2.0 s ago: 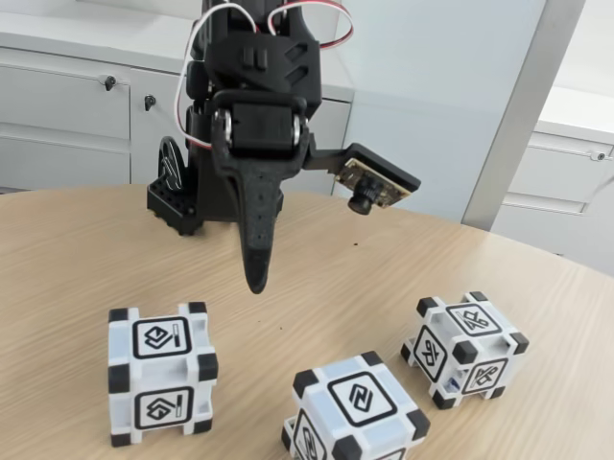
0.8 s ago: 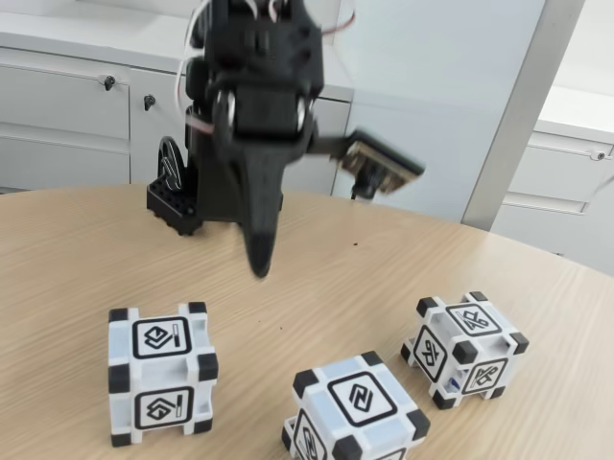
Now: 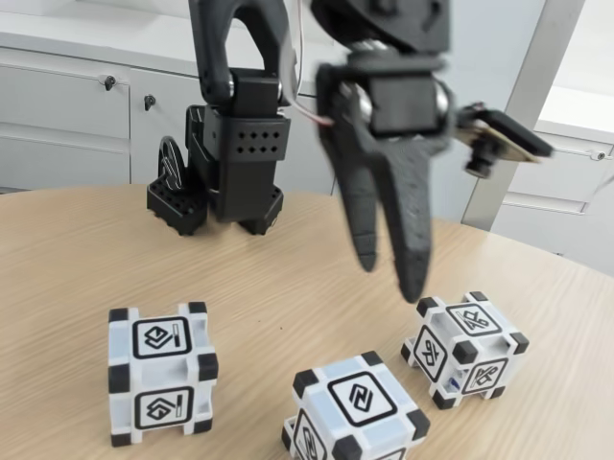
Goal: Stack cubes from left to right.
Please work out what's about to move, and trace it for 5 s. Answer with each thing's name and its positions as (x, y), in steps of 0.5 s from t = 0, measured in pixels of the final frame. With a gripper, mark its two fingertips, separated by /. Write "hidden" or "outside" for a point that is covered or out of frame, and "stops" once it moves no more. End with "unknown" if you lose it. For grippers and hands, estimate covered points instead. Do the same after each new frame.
white cube with crossed-loop symbol: (464, 350) (464, 350) (464, 350) (464, 350) (464, 350) (464, 350) (461, 345) (465, 339) (498, 293) (524, 166) (429, 155)
gripper: (369, 276)/(403, 302) (441, 250)/(482, 276) (454, 267)/(508, 312) (440, 282)/(498, 347) (449, 305)/(520, 372) (438, 317)/(499, 382) (437, 320)/(481, 368) (438, 321)/(472, 361) (486, 285)/(532, 312) (489, 152)/(545, 133) (386, 170)/(424, 143)

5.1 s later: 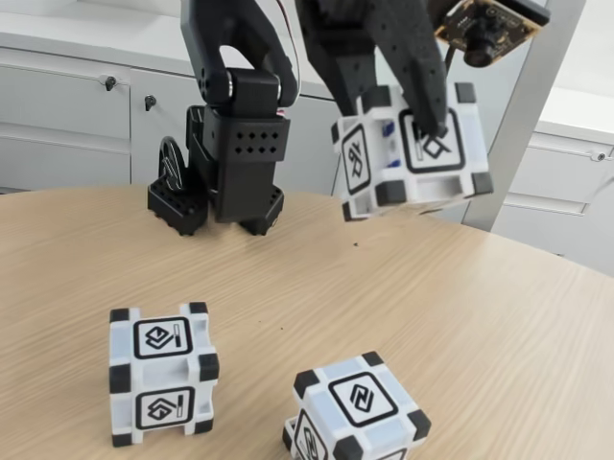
white cube with crossed-loop symbol: (410, 153) (319, 166) (228, 179) (157, 200) (167, 249) (163, 265) (158, 285) (148, 311) stops
gripper: (381, 171)/(418, 143) (354, 173)/(381, 143) (224, 170)/(207, 133) (170, 221)/(145, 216) (173, 245)/(155, 252) (170, 260)/(151, 270) (169, 258)/(153, 272) (171, 252)/(144, 268) (173, 248)/(135, 258) (172, 171)/(122, 107) (341, 43)/outside

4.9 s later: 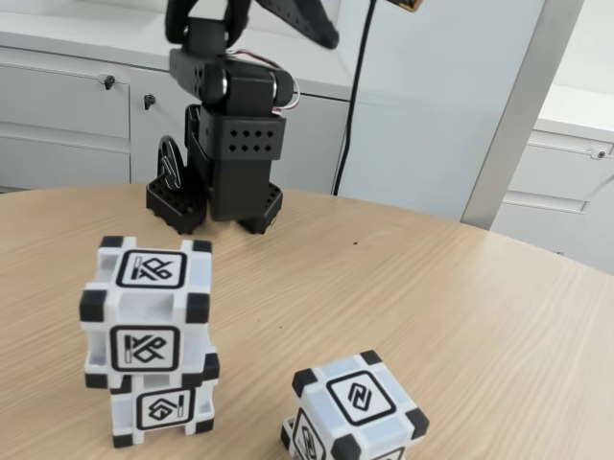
white cube with paperclip symbol: (355, 427) (355, 427) (355, 427) (355, 427) (355, 427) (355, 427) (355, 426) (357, 419) (359, 413) (368, 332) (387, 180)
gripper: (328, 43)/outside (353, 85)/outside (332, 234)/(386, 259) (307, 307)/(369, 368) (318, 334)/(394, 412) (313, 385)/outside (305, 391)/outside (308, 394)/(354, 458) (313, 391)/(354, 450) (330, 320)/(380, 363) (340, 183)/(391, 174)

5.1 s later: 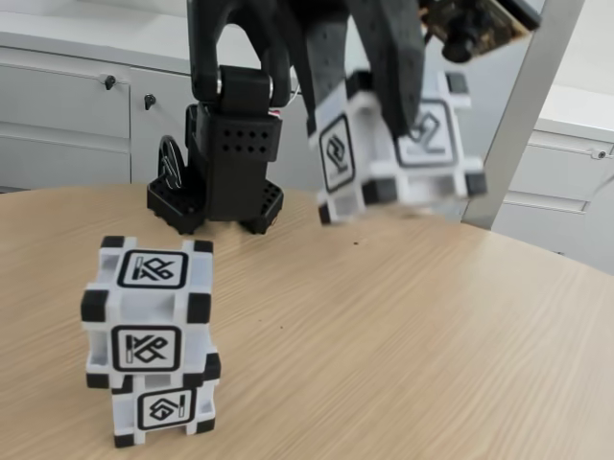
white cube with paperclip symbol: (391, 147) (355, 75) (220, 83) (146, 173) (132, 171) (139, 163) (145, 174) (138, 201) (131, 228) stops
gripper: (338, 163)/(388, 146) (302, 96)/(336, 65) (196, 105)/(184, 79) (144, 166)/(109, 180) (134, 172)/(91, 181) (130, 170)/(84, 174) (147, 156)/(112, 164) (138, 191)/(101, 214) (144, 190)/(96, 226) (144, 184)/(89, 226) (212, 69)/(208, 29)

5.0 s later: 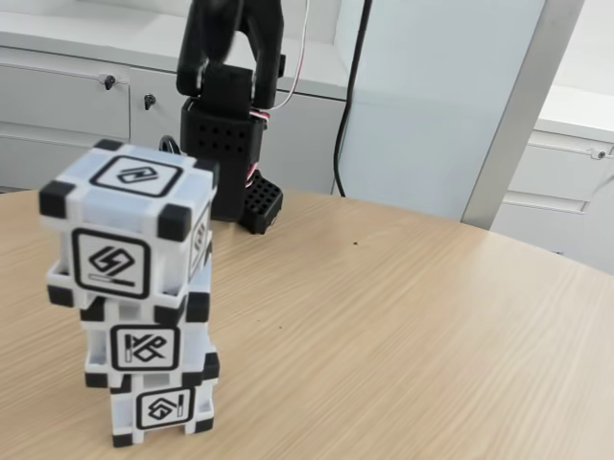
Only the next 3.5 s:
gripper: (212, 69)/(208, 29) (350, 71)/(350, 70) (391, 31)/(391, 31) outside outside outside (362, 123)/(362, 123) (332, 268)/(332, 268)

